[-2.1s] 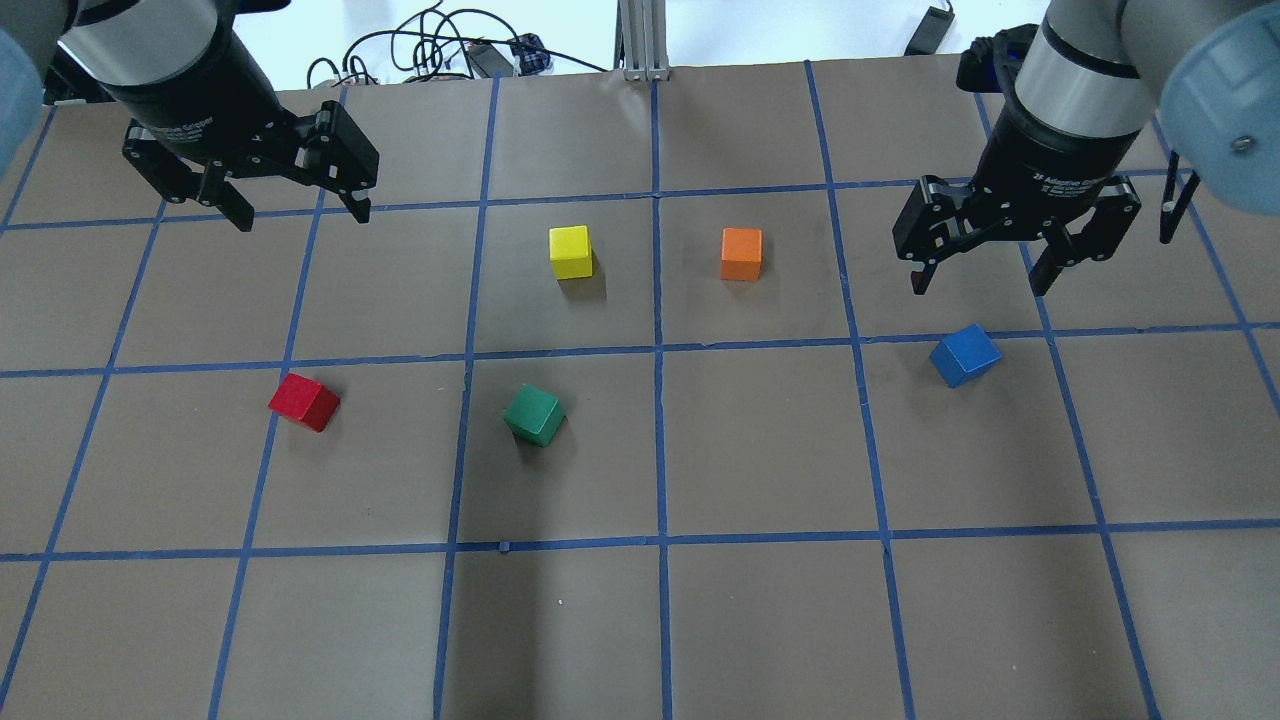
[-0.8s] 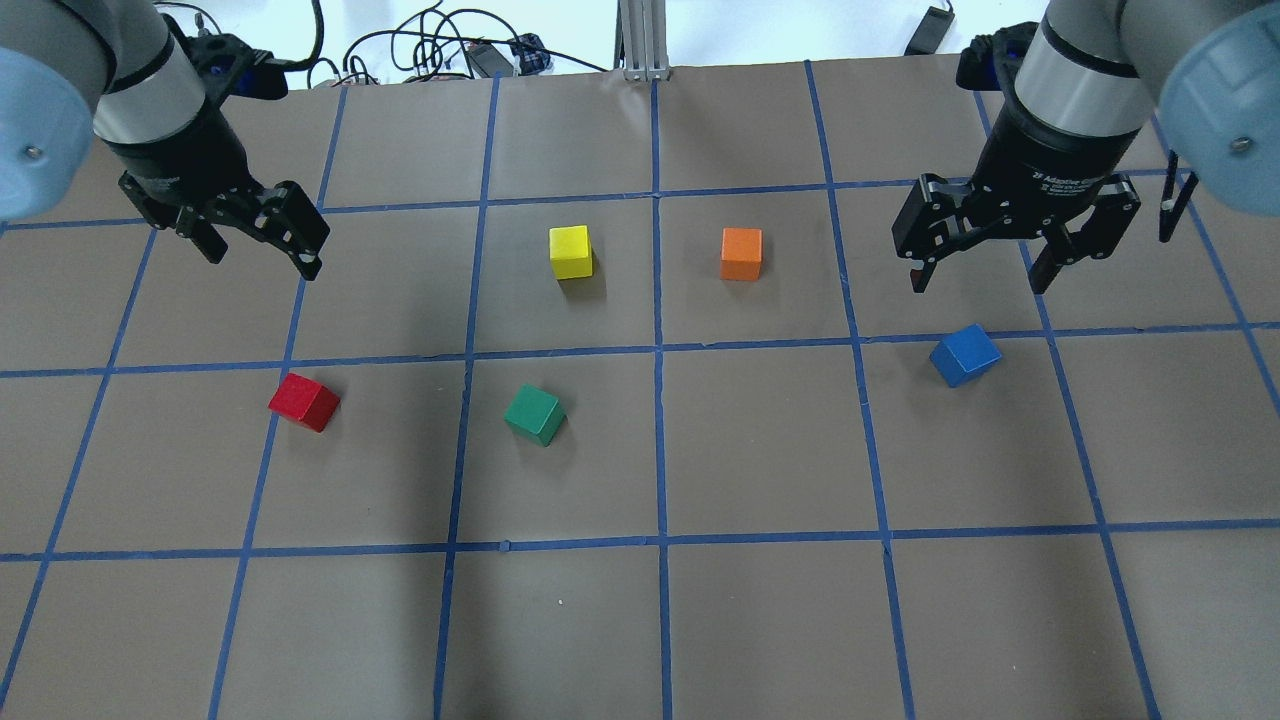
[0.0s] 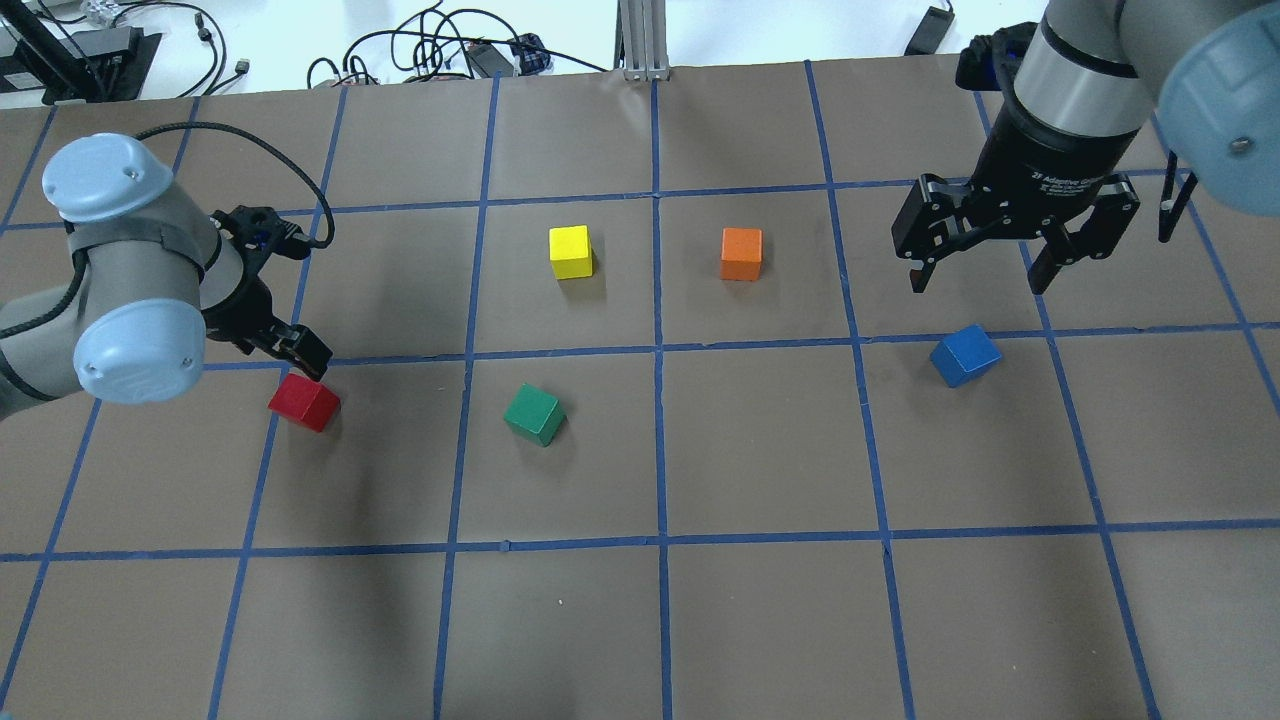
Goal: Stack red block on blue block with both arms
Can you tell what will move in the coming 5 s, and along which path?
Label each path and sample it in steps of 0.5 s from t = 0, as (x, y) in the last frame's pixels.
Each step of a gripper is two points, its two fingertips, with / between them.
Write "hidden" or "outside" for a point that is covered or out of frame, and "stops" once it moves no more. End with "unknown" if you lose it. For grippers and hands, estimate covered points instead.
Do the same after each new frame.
red block: (304, 402) (304, 402) (304, 402) (336, 377) (392, 331) (503, 296) (618, 329) (657, 349) stops
robot's left gripper: (255, 348)/(319, 372) (266, 376)/(327, 400) (280, 386)/(336, 407) (296, 380)/(331, 393) (351, 333)/(391, 340) (485, 292)/(529, 290) (604, 330)/(647, 325) (635, 345)/(677, 342) (624, 320)/(687, 316) (525, 235)/(603, 230) (319, 197)/(415, 194)
robot's right gripper: (921, 285)/(1029, 287) (920, 285)/(1028, 287) (920, 285)/(1028, 287) (920, 285)/(1028, 287) (920, 285)/(1028, 287) (920, 284)/(1028, 287) (920, 284)/(1028, 286) (920, 284)/(1028, 286) (919, 284)/(1027, 285) (915, 270)/(1022, 271) (872, 249)/(968, 253)

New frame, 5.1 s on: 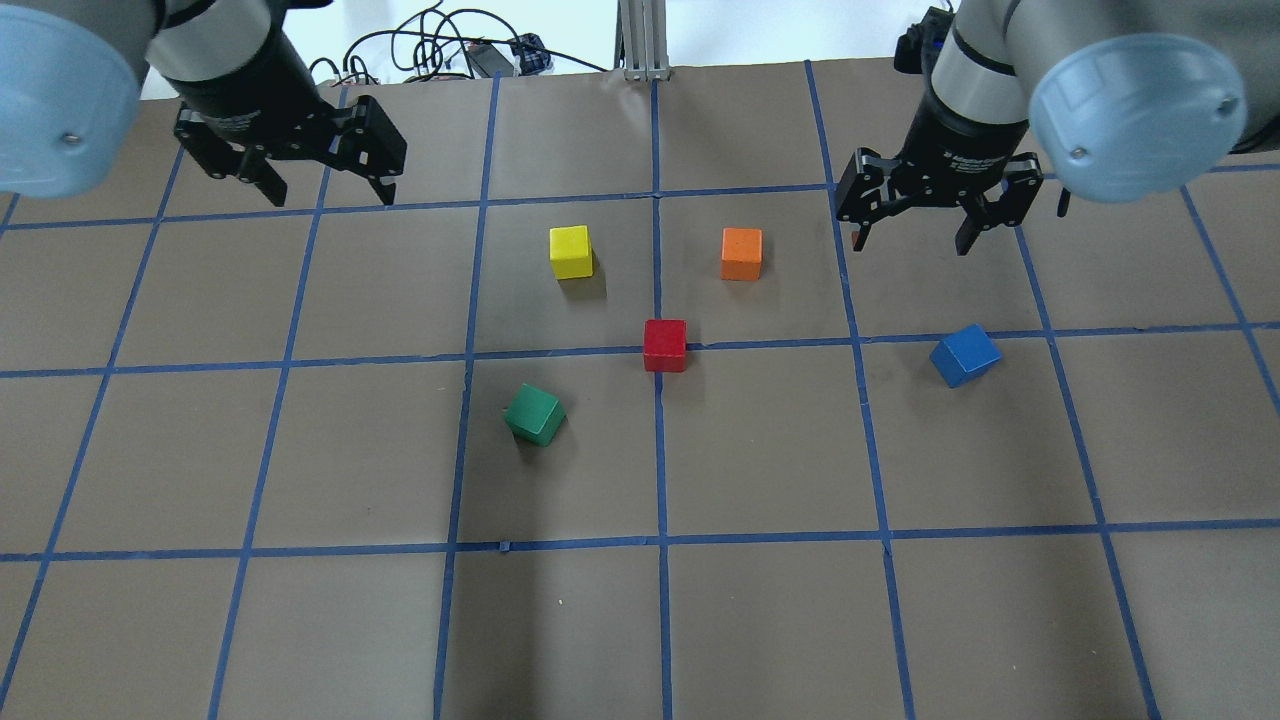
red block: (664, 344) (664, 344) (664, 344) (664, 344) (664, 344) (666, 342) (702, 309) (737, 276) (815, 267) (924, 277) (979, 295)
robot's left gripper: (294, 197)/(393, 195) (262, 205)/(367, 201) (280, 208)/(382, 199) (285, 210)/(387, 200) (290, 214)/(391, 204) stops
robot's right gripper: (859, 248)/(953, 252) (744, 259)/(829, 261) (678, 291)/(756, 290) (649, 314)/(722, 312) (632, 332)/(702, 331) (633, 340)/(701, 339) (646, 339)/(687, 338) (679, 283)/(724, 284) (801, 239)/(850, 241) (897, 258)/(944, 254) (969, 300)/(1012, 293)

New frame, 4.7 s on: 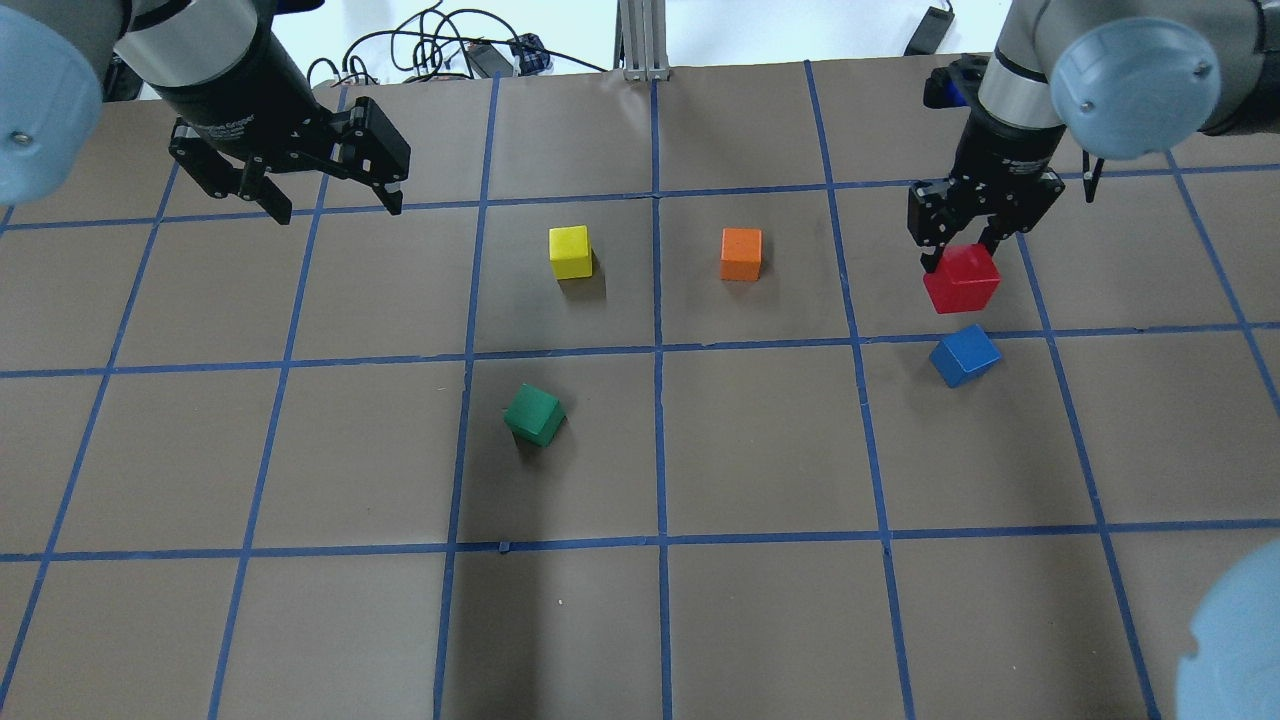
red block: (962, 280) (988, 303) (1002, 317) (997, 308) (992, 305) (988, 310) (985, 320) (982, 333) stops
robot's right gripper: (925, 273)/(971, 267) (974, 308)/(1016, 299) (967, 317)/(1008, 307) (964, 308)/(1005, 298) (959, 304)/(1000, 293) (954, 312)/(994, 301) (952, 318)/(992, 308) (949, 330)/(989, 321) (948, 331)/(990, 321) (942, 325)/(1010, 309) (965, 290)/(1045, 279)

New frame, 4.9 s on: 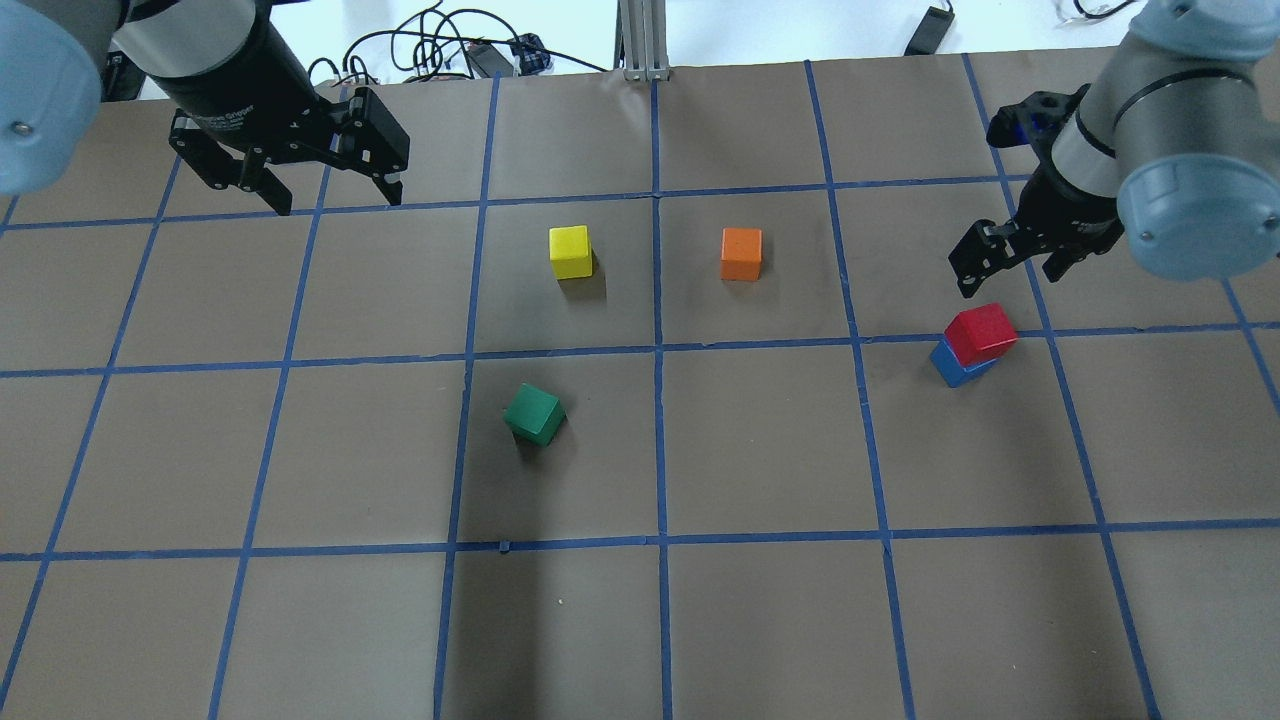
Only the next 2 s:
robot's right gripper: (962, 295)/(1040, 282) (940, 238)/(1038, 243) (908, 246)/(1014, 252) (915, 244)/(1023, 252) (929, 240)/(1037, 249)

